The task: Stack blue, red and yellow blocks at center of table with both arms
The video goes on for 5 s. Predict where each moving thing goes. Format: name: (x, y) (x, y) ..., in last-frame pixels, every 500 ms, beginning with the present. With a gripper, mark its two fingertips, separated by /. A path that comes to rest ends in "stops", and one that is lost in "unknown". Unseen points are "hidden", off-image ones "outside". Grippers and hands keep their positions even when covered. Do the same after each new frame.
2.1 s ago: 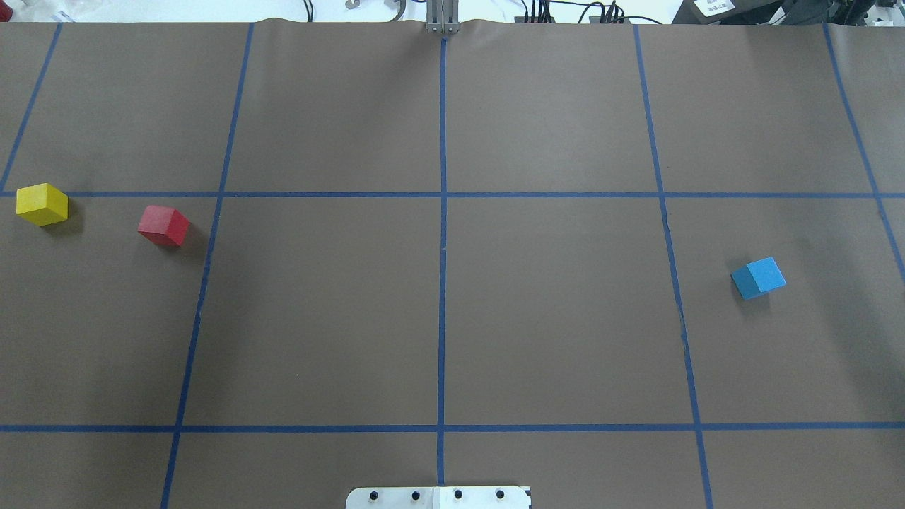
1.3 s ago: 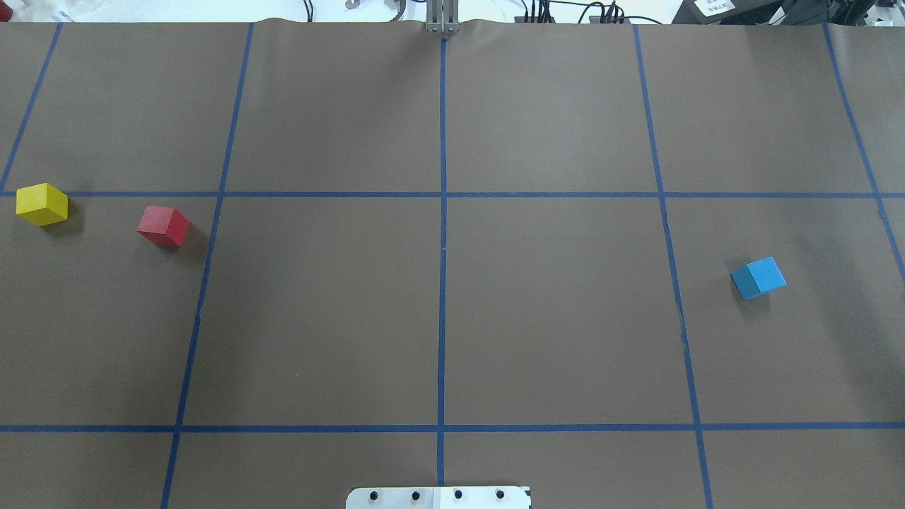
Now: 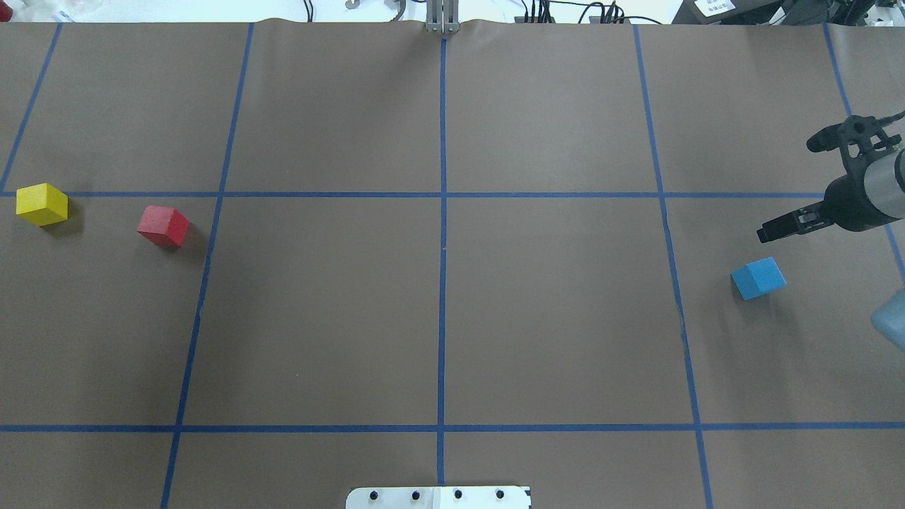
blue block: (758, 279) (758, 279) (758, 278) (741, 267) (670, 229) (545, 226) (465, 238) (441, 255) stops
robot's right gripper: (759, 237)/(806, 223) (740, 263)/(784, 248) (738, 276)/(775, 263) (729, 268)/(753, 259) (651, 224)/(678, 218) (522, 219)/(552, 218) (437, 229)/(467, 231) (425, 252)/(454, 252) (412, 246)/(465, 246) (477, 163)/(531, 165) (661, 104)/(714, 97)

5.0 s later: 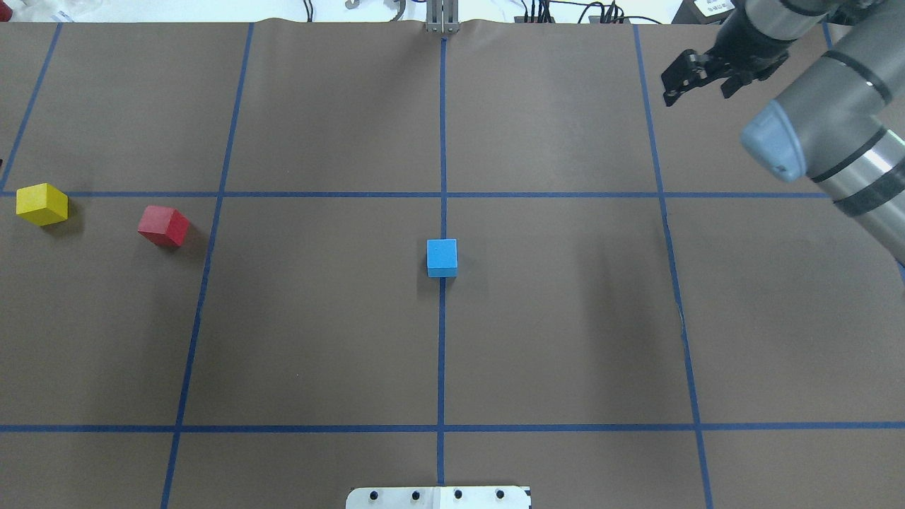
red block: (163, 226) (163, 226) (163, 226) (163, 226) (172, 225) (193, 216) (279, 207) (352, 217) (404, 233) (438, 244) (438, 245)
robot's left gripper: outside/(5, 169) (83, 200)/(132, 213) (138, 204)/(184, 216) (146, 216)/(192, 227) (167, 230)/(198, 238) (191, 219)/(217, 225) (262, 201)/(291, 200) (373, 235)/(405, 232) (420, 253)/(452, 252) stops
robot's right gripper: (670, 103)/(723, 95) (820, 123)/(867, 103) (870, 136)/outside (872, 136)/outside (872, 137)/outside (886, 149)/outside outside outside stops

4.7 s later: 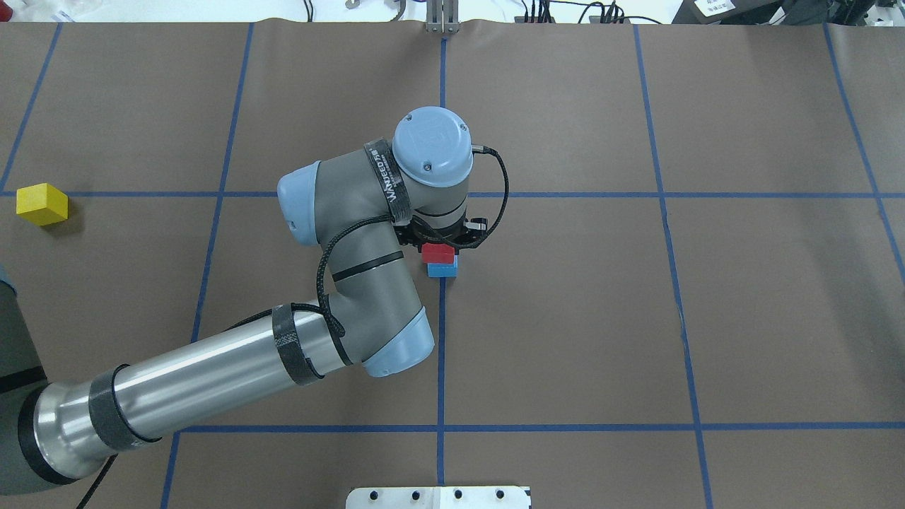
robot's left gripper: (426, 249)/(457, 251) (426, 250)/(457, 252) (426, 250)/(457, 252) (427, 250)/(458, 252) (427, 251)/(459, 253) (428, 251)/(465, 254) (412, 229)/(467, 231) (310, 188)/(366, 191) (131, 167)/(184, 179) (11, 176)/(68, 184) outside/(47, 202)

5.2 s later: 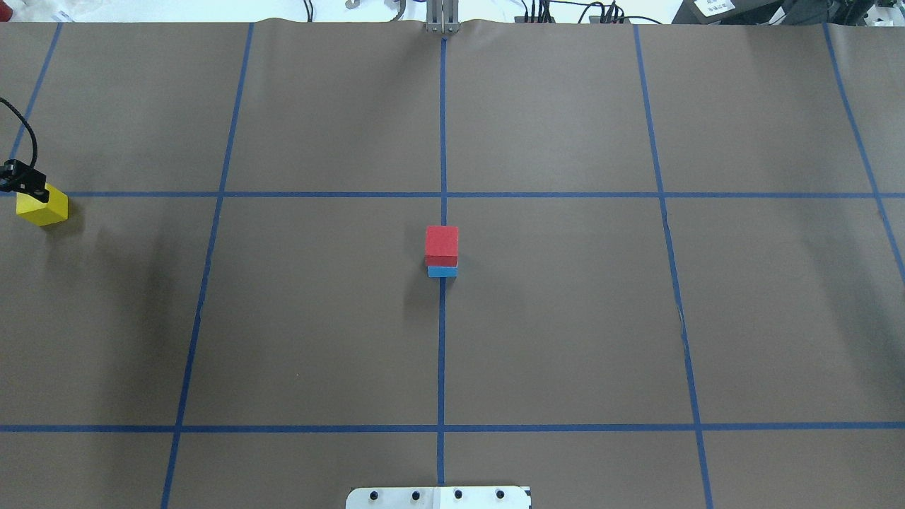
yellow block: (42, 204) (42, 204) (42, 204) (43, 204) (48, 201) (81, 166) (201, 157) (355, 200) (433, 211) (442, 222) (440, 229)
robot's left gripper: outside/(50, 201) (2, 205)/(55, 196) (4, 206)/(57, 197) (13, 211)/(64, 204) (37, 212)/(68, 208) (72, 179)/(100, 177) (193, 160)/(222, 161) (339, 203)/(372, 203) (424, 219)/(458, 219) (429, 230)/(463, 230) (426, 235)/(460, 236)

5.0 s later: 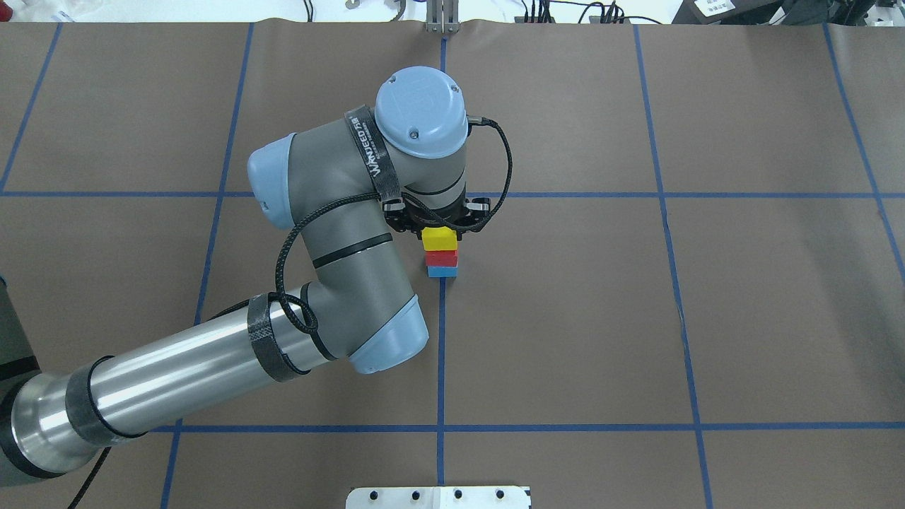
robot's left gripper: (426, 236)/(460, 236) (425, 236)/(459, 237) (426, 236)/(460, 236) (427, 237)/(460, 238) (428, 238)/(461, 239) (427, 238)/(460, 239) (427, 238)/(461, 239) (417, 234)/(471, 236) (369, 206)/(431, 207) (170, 149)/(233, 165) outside

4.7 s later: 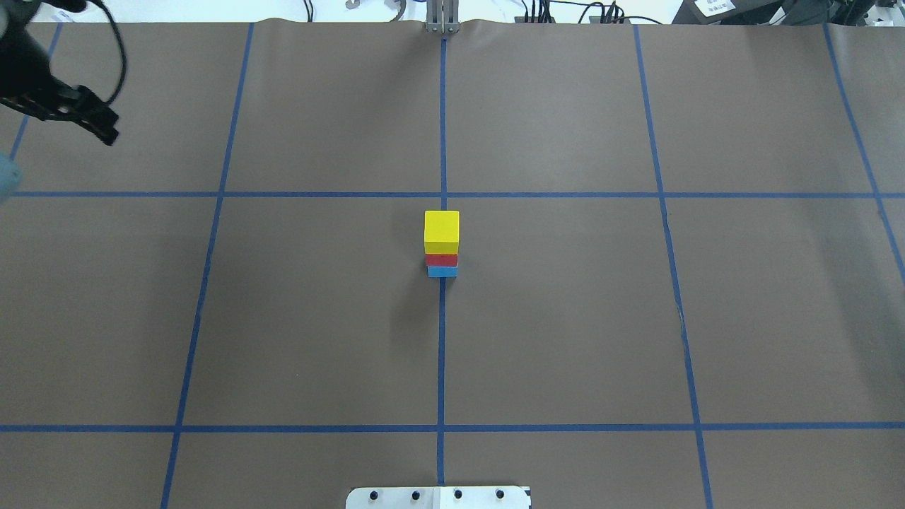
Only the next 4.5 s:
robot's left gripper: (55, 118)/(115, 141) outside outside outside outside stops

